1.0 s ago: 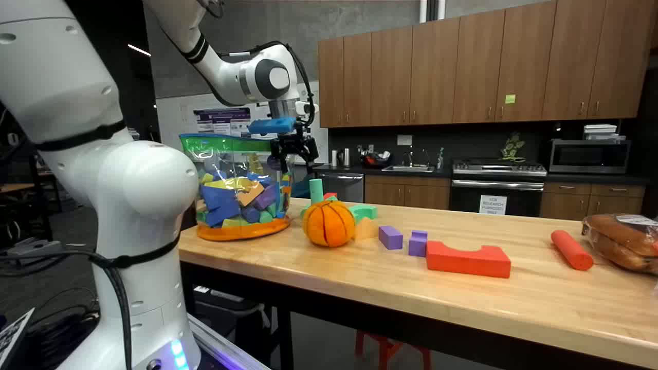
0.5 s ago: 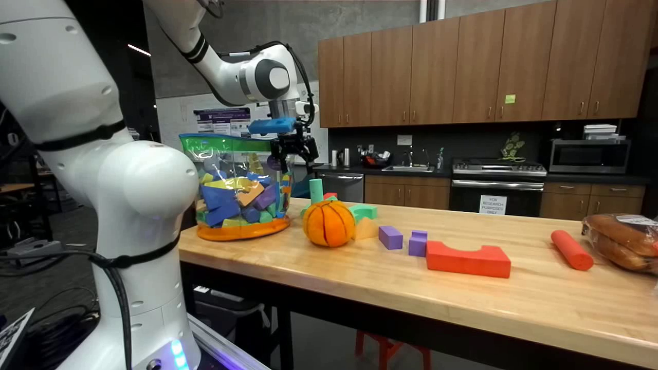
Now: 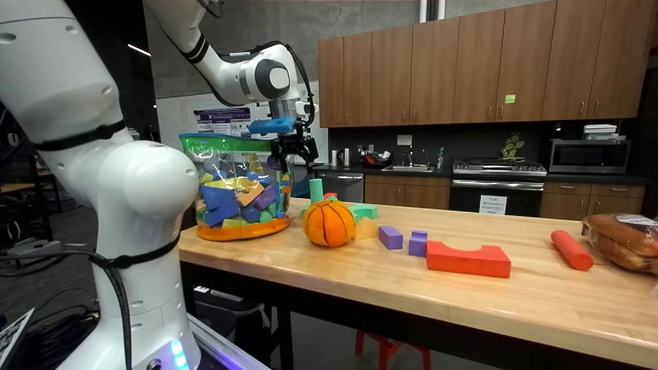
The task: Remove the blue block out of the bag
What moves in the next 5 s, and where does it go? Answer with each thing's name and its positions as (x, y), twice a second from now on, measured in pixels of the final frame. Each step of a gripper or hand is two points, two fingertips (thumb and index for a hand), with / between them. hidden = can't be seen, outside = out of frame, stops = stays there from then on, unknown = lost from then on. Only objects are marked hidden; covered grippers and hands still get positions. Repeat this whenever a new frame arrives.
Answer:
human hand on the left: outside outside outside outside outside (32, 187)/(34, 192) outside outside outside outside (366, 150)/(369, 155)
gripper: (309, 175)/(286, 174) (311, 171)/(287, 171) (316, 143)/(292, 148) (314, 99)/(291, 109) (290, 108)/(267, 118) (275, 130)/(250, 137) (271, 145)/(245, 150) (271, 148)/(245, 153) (272, 145)/(245, 150) (271, 147)/(245, 151) (271, 165)/(244, 168)

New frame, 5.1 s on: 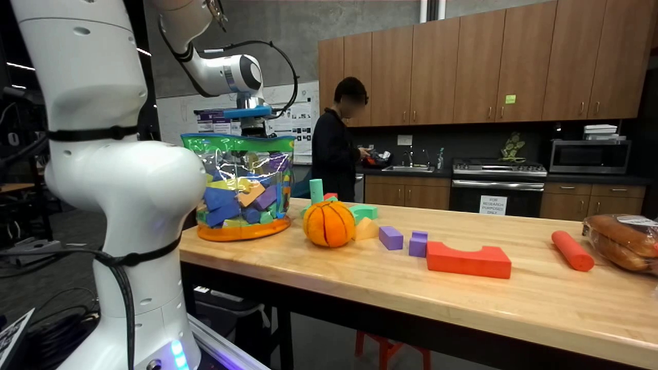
blue foam block: (265, 184) (265, 184) (265, 184) (265, 184) (265, 184) (265, 184) (265, 183) (266, 181) (268, 163) (271, 139) (276, 109)
human hand on the left: (366, 150)/(369, 155) (420, 142)/(424, 147) (476, 139)/(480, 145) (511, 138)/(515, 143) outside (645, 138)/(650, 142) outside outside outside outside outside
gripper: (271, 167)/(245, 170) (272, 170)/(246, 172) (271, 170)/(243, 170) (270, 179)/(243, 178) (271, 183)/(244, 182) (271, 183)/(245, 182) (267, 182)/(249, 181) (266, 179)/(254, 178) (270, 163)/(259, 164) (273, 131)/(262, 133) (276, 96)/(266, 99)

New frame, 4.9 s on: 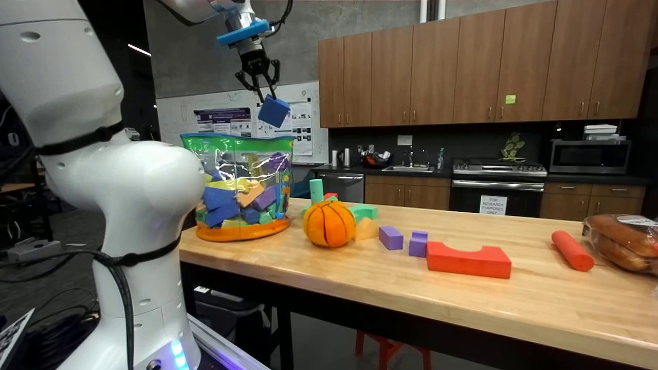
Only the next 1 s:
blue foam block: (273, 111) (296, 99) (333, 122)
gripper: (275, 100)/(265, 103) (296, 88)/(287, 92) (331, 112)/(322, 115)

